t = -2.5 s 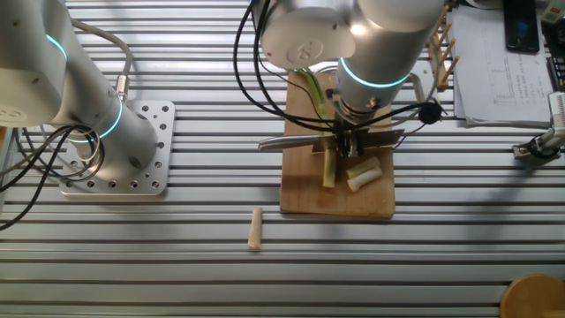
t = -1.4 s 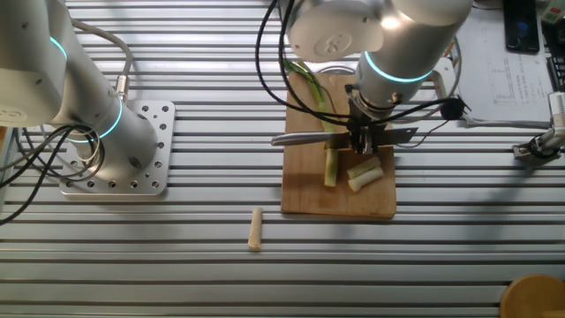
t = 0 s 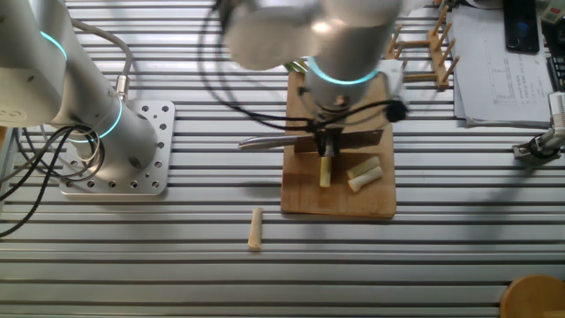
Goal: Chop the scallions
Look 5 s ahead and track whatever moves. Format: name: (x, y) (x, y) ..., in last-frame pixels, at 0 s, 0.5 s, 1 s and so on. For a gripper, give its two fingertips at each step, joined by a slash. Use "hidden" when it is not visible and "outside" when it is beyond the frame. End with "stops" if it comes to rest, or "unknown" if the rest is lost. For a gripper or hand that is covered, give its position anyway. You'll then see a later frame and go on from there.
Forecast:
steel kitchen knife: (314, 142) (321, 143) (327, 143) (333, 142) (334, 140) (328, 139) (324, 143) (321, 148) (318, 156) (319, 159) (324, 148)
pale green scallion segment: (326, 168) (327, 167) (329, 167) (330, 167) (330, 167) (330, 168) (331, 172) (332, 177) (330, 183) stops
gripper: (321, 148)/(321, 148) (324, 148)/(324, 149) (334, 148)/(334, 148) (342, 146)/(342, 147) (343, 145)/(343, 145) (332, 146)/(332, 146) (329, 146)/(329, 147) (329, 151)/(329, 151) (328, 159)/(328, 160) (328, 164)/(328, 164) (334, 155)/(334, 155)

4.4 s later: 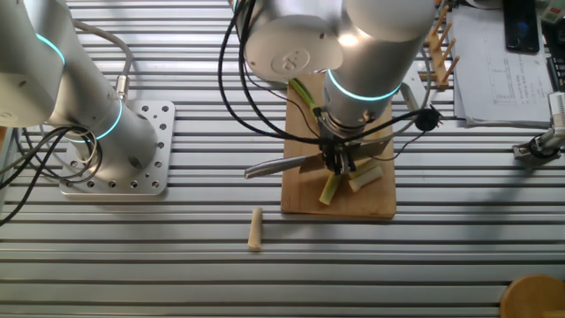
steel kitchen knife: (318, 161) (323, 150) (322, 131) (311, 127) (312, 126) (325, 110) (329, 103) (328, 94) (306, 83) (290, 81) (266, 79)
gripper: (328, 164)/(328, 164) (332, 160)/(332, 160) (333, 136)/(333, 137) (321, 129)/(321, 129) (318, 128)/(318, 128) (332, 117)/(332, 117) (340, 112)/(340, 112) (335, 105)/(335, 105) (305, 93)/(305, 93) (289, 92)/(290, 93) (269, 90)/(269, 91)

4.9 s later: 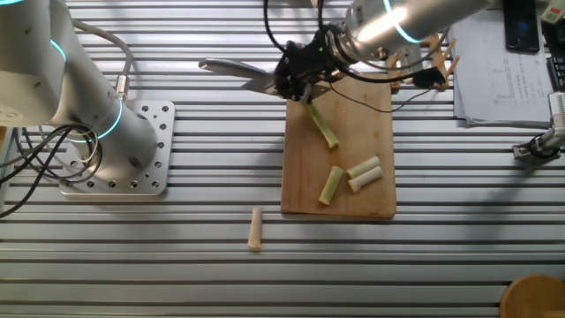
steel kitchen knife: (266, 80) (268, 75) (270, 75) (267, 75) (267, 77) (268, 79) (268, 80) (271, 83) (275, 85) (283, 87) (290, 90)
scallion with green leaves: (307, 102) (307, 101) (308, 101) (308, 101) (308, 101) (309, 101) (309, 101) (312, 102) (316, 103) (321, 107) (322, 108)
gripper: (268, 91)/(268, 91) (270, 86)/(270, 86) (270, 85)/(270, 86) (268, 86)/(268, 87) (270, 89)/(270, 89) (271, 91)/(271, 91) (270, 92)/(270, 93) (271, 94)/(271, 95) (278, 96)/(278, 97) (284, 100)/(284, 100) (296, 102)/(296, 102)

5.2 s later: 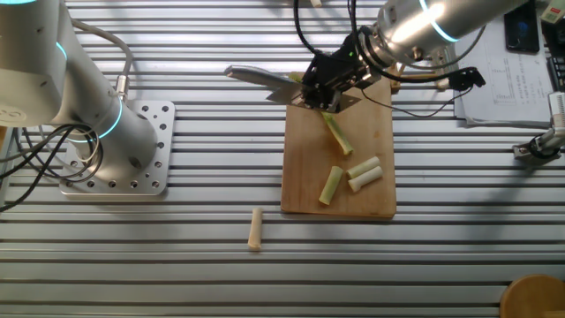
steel kitchen knife: (292, 90) (283, 86) (271, 92) (273, 87) (276, 87) (278, 92) (287, 89) (294, 90) stops
scallion with green leaves: (322, 108) (322, 108) (321, 108) (323, 107) (325, 105) (329, 102) (340, 98) (344, 99) stops
gripper: (296, 103)/(296, 103) (287, 95)/(287, 96) (272, 100)/(272, 101) (272, 97)/(273, 97) (275, 96)/(275, 96) (279, 100)/(279, 100) (286, 98)/(287, 98) (296, 98)/(296, 98) stops

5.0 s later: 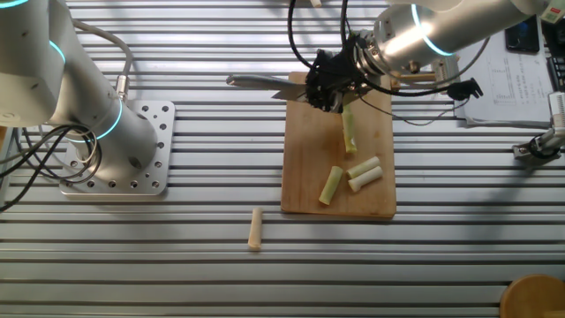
steel kitchen knife: (294, 90) (297, 91) (298, 91) (300, 93) (301, 98) (300, 103) (299, 107) (291, 110) (299, 106) (320, 97) (341, 107)
gripper: (300, 98)/(300, 98) (303, 100)/(303, 100) (303, 101)/(303, 102) (304, 103)/(304, 104) (304, 107)/(304, 108) (304, 113)/(304, 114) (303, 118)/(303, 119) (296, 119)/(296, 120) (296, 117)/(296, 117) (334, 105)/(334, 105) (355, 109)/(355, 110)

